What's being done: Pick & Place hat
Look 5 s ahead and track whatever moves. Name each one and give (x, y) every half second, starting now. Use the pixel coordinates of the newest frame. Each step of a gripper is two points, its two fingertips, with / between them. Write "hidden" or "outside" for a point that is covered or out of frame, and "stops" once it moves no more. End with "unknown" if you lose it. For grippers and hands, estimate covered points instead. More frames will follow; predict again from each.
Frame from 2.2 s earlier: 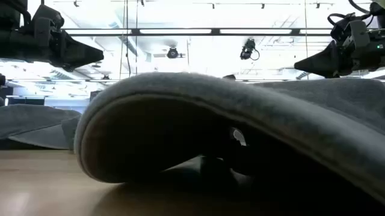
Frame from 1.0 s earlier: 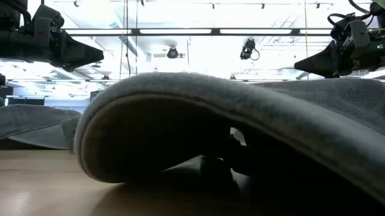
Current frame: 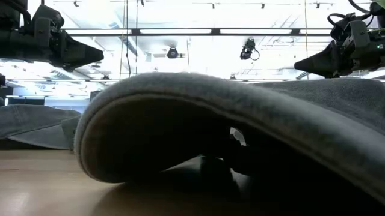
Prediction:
robot's left gripper: (103, 56)/(102, 53) (103, 56)/(102, 53) (103, 56)/(102, 53) (103, 56)/(102, 53) (103, 44)/(102, 40) (101, 31)/(100, 26) (100, 26)/(98, 18) outside (130, 28)/(129, 20) (133, 34)/(132, 27) (133, 34)/(133, 28)

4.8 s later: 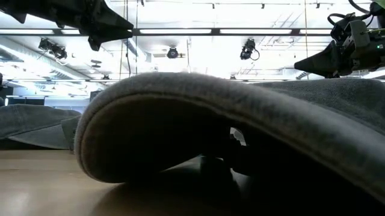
grey baseball cap: (33, 127) (33, 127) (33, 127) (33, 127) (33, 127) (33, 127) (31, 130) (122, 59) hidden hidden hidden
robot's left gripper: (133, 35)/(133, 28) (133, 35)/(133, 28) (133, 8)/(132, 1) (123, 47)/(123, 40) (66, 98)/(74, 96) (61, 118)/(71, 117) (65, 124)/(66, 124) (128, 35)/(129, 35) (166, 51)/(166, 51) (170, 101)/(170, 101) (167, 107)/(167, 108)
robot's right gripper: (294, 66)/(294, 66) (294, 66)/(294, 66) (293, 58)/(293, 58) (297, 29)/(296, 30) (299, 26)/(295, 34) (297, 45)/(293, 52) (294, 50)/(292, 55) (294, 51)/(292, 56) (294, 52)/(292, 58) (294, 57)/(293, 62) (294, 61)/(293, 65)

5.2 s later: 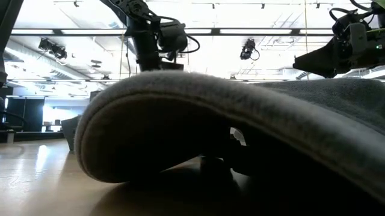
grey baseball cap: hidden hidden hidden hidden hidden hidden hidden hidden hidden (298, 46) (335, 70)
robot's left gripper: (161, 110)/(161, 111) (160, 110)/(160, 111) (165, 108)/(165, 110) (162, 61)/(159, 62) (140, 31)/(138, 30) (154, 61)/(153, 59) stops
robot's right gripper: (294, 61)/(293, 66) (295, 62)/(293, 67) (297, 58)/(294, 65) (299, 25)/(293, 35) (280, 36)/(276, 43) (280, 78)/(281, 81) (265, 107)/(274, 110) (267, 130)/(277, 131) (260, 110)/(260, 109) (288, 46)/(288, 46) (369, 66)/(368, 66)

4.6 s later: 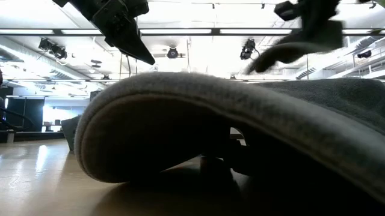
grey baseball cap: (298, 46) (344, 76) (337, 64) (352, 60) (362, 79) hidden hidden hidden hidden hidden hidden
robot's left gripper: (154, 62)/(154, 61) (154, 62)/(154, 61) (154, 62)/(154, 61) (154, 63)/(154, 61) (154, 63)/(154, 61) (154, 63)/(154, 61) (154, 62)/(154, 61) (155, 63)/(154, 62) (161, 57)/(160, 56) (161, 50)/(160, 47) (137, 95)/(136, 90)
robot's right gripper: (306, 42)/(306, 42) (363, 71)/(363, 71) (378, 64)/(378, 64) outside outside (366, 105)/(353, 103) (341, 121)/(332, 119) (338, 92)/(330, 90) (306, 30)/(300, 31) (288, 28)/(283, 28) (273, 64)/(269, 63)

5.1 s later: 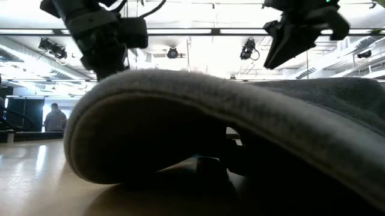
grey baseball cap: hidden hidden (158, 49) (194, 66) (200, 63) (196, 53) (193, 43) (213, 59) (252, 68) (291, 56) (332, 48)
robot's left gripper: (133, 104)/(131, 99) (130, 124)/(128, 126) (151, 56)/(150, 56) (189, 60)/(188, 61) (196, 68)/(196, 68) (197, 54)/(197, 55) (203, 46)/(202, 46) (205, 53)/(203, 51) (203, 58)/(202, 57) (200, 62)/(199, 61) (200, 62)/(199, 62)
robot's right gripper: (269, 68)/(265, 67) (254, 88)/(252, 87) (255, 49)/(253, 48) (264, 30)/(258, 30) (255, 61)/(244, 57) (250, 51)/(240, 46) (246, 33)/(237, 29) (244, 41)/(244, 40) (277, 38)/(276, 38) (318, 32)/(318, 32) outside

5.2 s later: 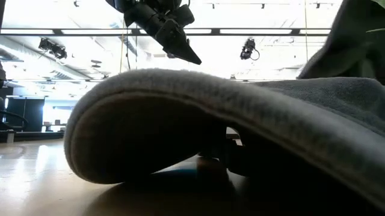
grey baseball cap: (350, 48) (330, 50) (343, 86) (345, 86) (355, 81) (347, 77) (324, 63) (320, 75) (325, 88) stops
robot's left gripper: (200, 62)/(199, 61) (200, 62)/(199, 61) (200, 62)/(199, 61) (200, 62)/(199, 61) (198, 64)/(197, 63) (198, 65)/(197, 63) (198, 65)/(197, 63) (198, 65)/(197, 63) (200, 62)/(199, 61) (258, 41)/(258, 37) (276, 83)/(277, 82)
robot's right gripper: (374, 15)/(373, 15) (349, 24)/(348, 24) (374, 73)/(364, 74) outside outside (366, 62)/(354, 67) (339, 51)/(338, 52) (326, 59)/(324, 58) (348, 86)/(338, 85) (353, 86)/(337, 84) (348, 85)/(333, 82)

